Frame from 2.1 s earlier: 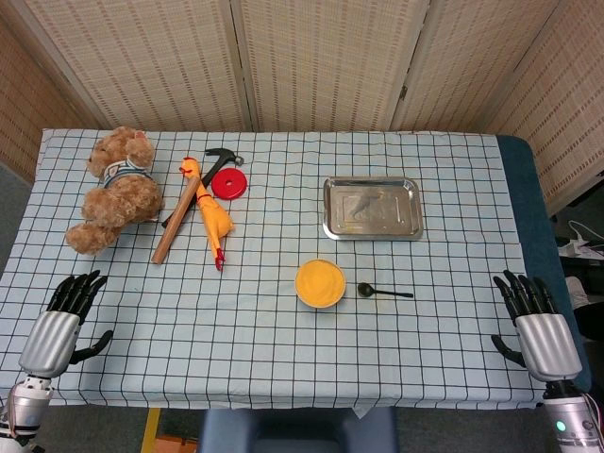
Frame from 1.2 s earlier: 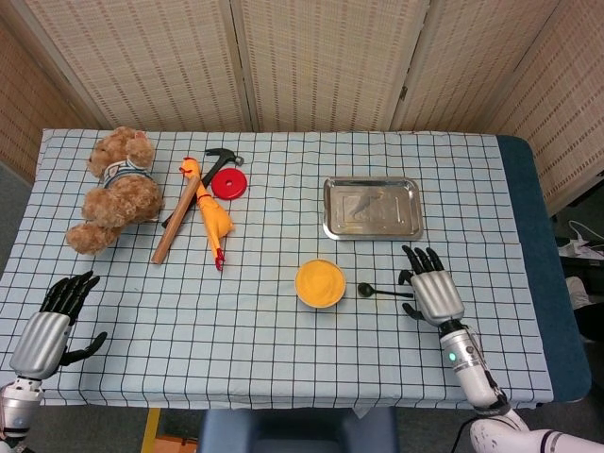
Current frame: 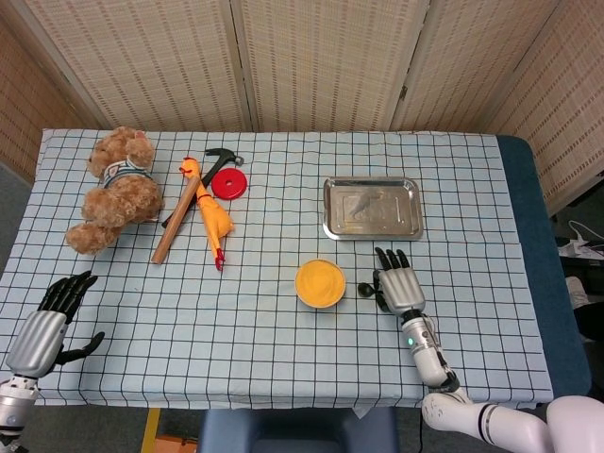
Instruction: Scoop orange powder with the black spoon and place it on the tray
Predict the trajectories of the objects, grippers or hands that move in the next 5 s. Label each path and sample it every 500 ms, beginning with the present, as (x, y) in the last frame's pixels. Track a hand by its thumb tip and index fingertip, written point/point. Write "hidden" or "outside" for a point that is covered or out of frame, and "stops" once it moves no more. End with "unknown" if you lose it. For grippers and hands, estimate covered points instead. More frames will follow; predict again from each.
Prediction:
black spoon: (384, 292) (384, 290) (376, 280) (344, 273) (333, 275) (333, 274) (333, 274) (333, 274) (334, 275) (336, 276) (332, 268)
right robot hand: (377, 293)/(376, 287) (378, 291)/(376, 285) (370, 281)/(368, 275) (339, 275)/(337, 267) (333, 279)/(330, 268) (354, 272)/(350, 262) (359, 270)/(355, 261) (359, 270)/(356, 263) (359, 270)/(356, 264) (359, 268)/(356, 263) (357, 264)/(355, 258)

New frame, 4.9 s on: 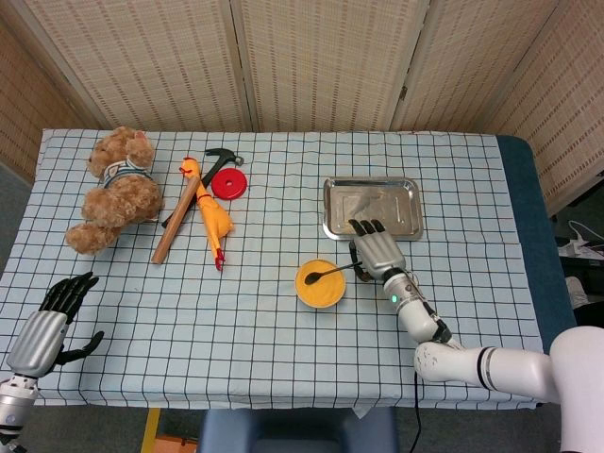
black spoon: (331, 271) (337, 259) (336, 260) (333, 276) (332, 261) (329, 266) (333, 273) (333, 270) (340, 281) (335, 266) (337, 272)
right robot hand: (357, 266)/(355, 260) (360, 254)/(356, 246) (359, 255)/(355, 247) (357, 273)/(354, 265) (356, 258)/(352, 250) (352, 262)/(349, 254) (357, 268)/(354, 261) (357, 263)/(354, 258) (361, 273)/(359, 266) (357, 259)/(353, 251) (361, 265)/(358, 258)

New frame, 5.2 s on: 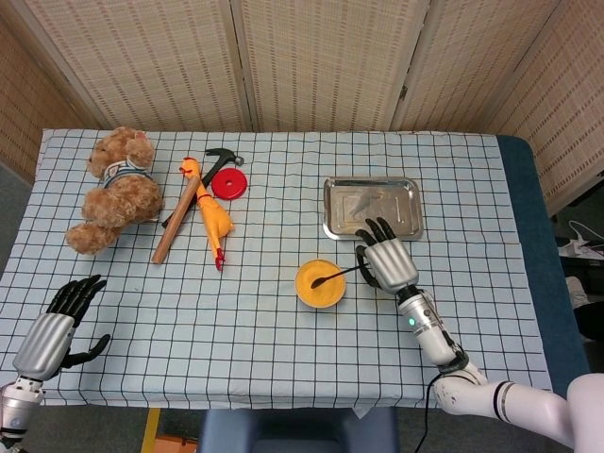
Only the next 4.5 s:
black spoon: (338, 274) (337, 276) (333, 267) (334, 258) (335, 259) (335, 266) (340, 266) (343, 256) (368, 217) (380, 218)
right robot hand: (362, 267)/(361, 261) (358, 269)/(356, 262) (355, 260)/(352, 253) (358, 253)/(355, 247) (358, 255)/(356, 249) (359, 262)/(357, 257) (364, 260)/(362, 255) (368, 252)/(366, 246) (392, 219)/(393, 213) (400, 215)/(402, 188)

